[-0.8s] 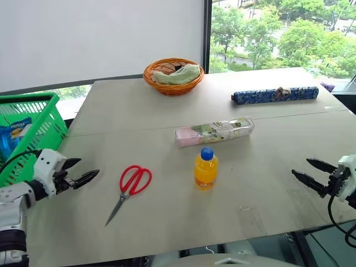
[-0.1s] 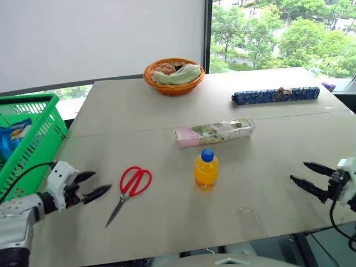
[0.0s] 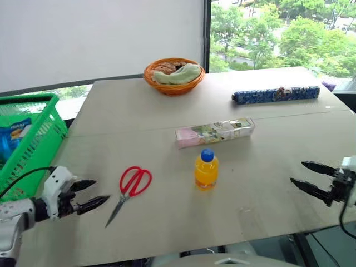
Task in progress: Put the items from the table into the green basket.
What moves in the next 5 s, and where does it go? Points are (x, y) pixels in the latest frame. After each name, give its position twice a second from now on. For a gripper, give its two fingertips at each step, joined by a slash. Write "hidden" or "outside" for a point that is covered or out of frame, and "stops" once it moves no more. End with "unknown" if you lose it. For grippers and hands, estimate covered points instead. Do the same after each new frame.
red-handled scissors: (130, 190) (140, 183) (144, 179) (142, 128) (135, 105) (132, 113) (137, 112) (140, 111) (137, 112) (129, 115) (120, 118)
orange juice bottle: (206, 170) (214, 169) (216, 168) (218, 170) (212, 171) (206, 170) (225, 172) (246, 177) (250, 182) (247, 178) (217, 162)
long pink box: (215, 132) (225, 134) (229, 134) (228, 134) (219, 133) (212, 132) (215, 132) (218, 132) (216, 132) (208, 131) (200, 132)
left gripper: (97, 181)/(110, 196) (117, 186)/(130, 198) (130, 189)/(137, 195) (133, 143)/(138, 144) (151, 110)/(159, 113) (172, 128)/(179, 139) (200, 158)/(203, 175) (227, 157)/(233, 179) (234, 170)/(238, 195) (239, 165)/(244, 189) (209, 153)/(217, 171)
right gripper: (301, 162)/(290, 179) (279, 163)/(276, 192) (270, 161)/(269, 194) (274, 120)/(264, 149) (279, 100)/(262, 123) (276, 129)/(261, 151) (267, 156)/(258, 182) (264, 155)/(256, 182) (269, 160)/(260, 186) (279, 170)/(268, 193) (276, 167)/(264, 189)

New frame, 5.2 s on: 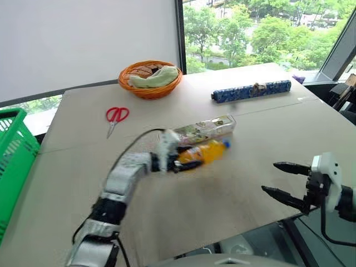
red-handled scissors: (116, 120) (134, 111) (160, 105) (149, 106) (131, 110) (116, 116) (112, 117) (108, 117) (125, 112) (145, 107) (154, 105)
orange juice bottle: (202, 154) (39, 91) hidden hidden hidden hidden hidden hidden hidden hidden hidden
long pink box: (197, 132) (210, 121) (230, 125) (223, 123) (208, 122) (196, 121) (194, 121) (174, 83) hidden hidden (14, 135)
left gripper: (194, 147)/(203, 162) (37, 92)/(51, 92) outside (142, 87)/(160, 106) (183, 108)/(194, 123) (193, 117)/(195, 132) (189, 110)/(194, 122) (167, 78)/(172, 85) (102, 71)/(114, 74) (48, 80)/(67, 80) (62, 73)/(87, 80)
right gripper: (273, 164)/(261, 187) (235, 110)/(228, 138) (220, 109)/(214, 137) (247, 122)/(234, 142) (258, 127)/(242, 144) (269, 133)/(249, 146) (267, 131)/(248, 145) (238, 118)/(222, 140) (220, 106)/(207, 129) (210, 101)/(198, 125) (212, 104)/(201, 127)

